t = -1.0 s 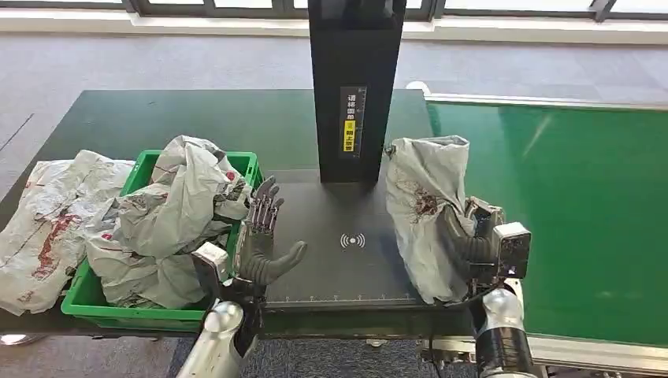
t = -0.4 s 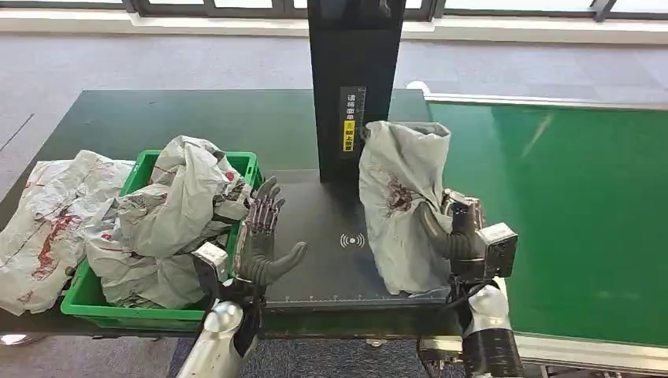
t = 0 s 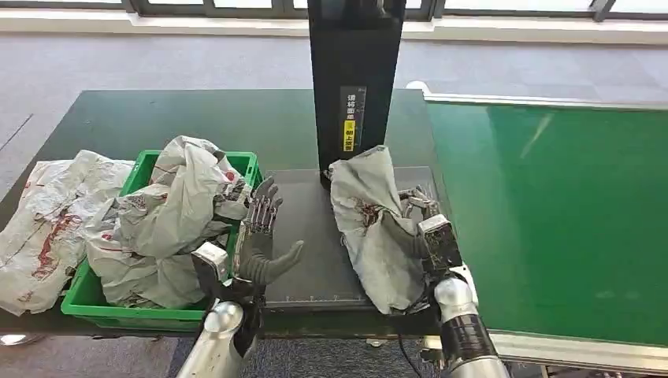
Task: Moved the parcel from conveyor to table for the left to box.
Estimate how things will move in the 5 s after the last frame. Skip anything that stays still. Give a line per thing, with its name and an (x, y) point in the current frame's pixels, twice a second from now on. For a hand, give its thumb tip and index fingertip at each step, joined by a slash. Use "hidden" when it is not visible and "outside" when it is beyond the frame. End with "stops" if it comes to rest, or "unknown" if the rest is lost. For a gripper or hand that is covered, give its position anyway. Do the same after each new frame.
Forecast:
grey plastic mailer parcel: (378, 227) (375, 233) (376, 237) (377, 238) (377, 238) (379, 239) (380, 239) (379, 241) (373, 241) (356, 223) (334, 180)
left robot hand: (302, 243)/(271, 179) (303, 243)/(272, 179) (300, 241)/(268, 176) (300, 241)/(267, 175) (320, 245)/(294, 183) (351, 250)/(337, 197) (383, 256)/(380, 210) (385, 262)/(386, 233) (378, 264)/(382, 244) (360, 241)/(365, 220) (331, 193)/(332, 172)
right robot hand: (384, 214)/(403, 195) (380, 214)/(400, 196) (410, 200)/(437, 177) (427, 193)/(457, 164) (446, 186)/(487, 155) (472, 177)/(531, 146) (499, 168)/(575, 137) (515, 167)/(600, 138) (525, 170)/(616, 144) (529, 174)/(622, 150) (530, 174)/(623, 150)

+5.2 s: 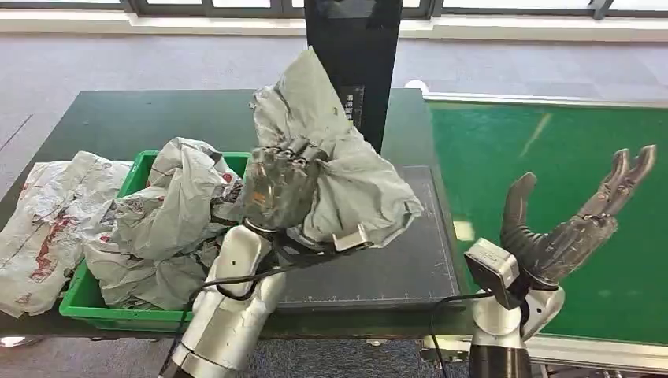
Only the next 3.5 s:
grey plastic mailer parcel: (325, 163) (236, 161) (147, 160) (170, 171) (182, 175) (190, 177) stops
left robot hand: (319, 173)/(319, 152) (241, 170)/(233, 151) (163, 167)/(146, 149) (198, 182)/(187, 166) (205, 191)/(176, 161) (170, 190)/(100, 145) (101, 182)/(20, 159) (52, 197)/(3, 205)
right robot hand: (530, 174)/(623, 150) (539, 183)/(635, 162) (548, 192)/(647, 173) (548, 198)/(646, 179) (551, 200)/(650, 183) stops

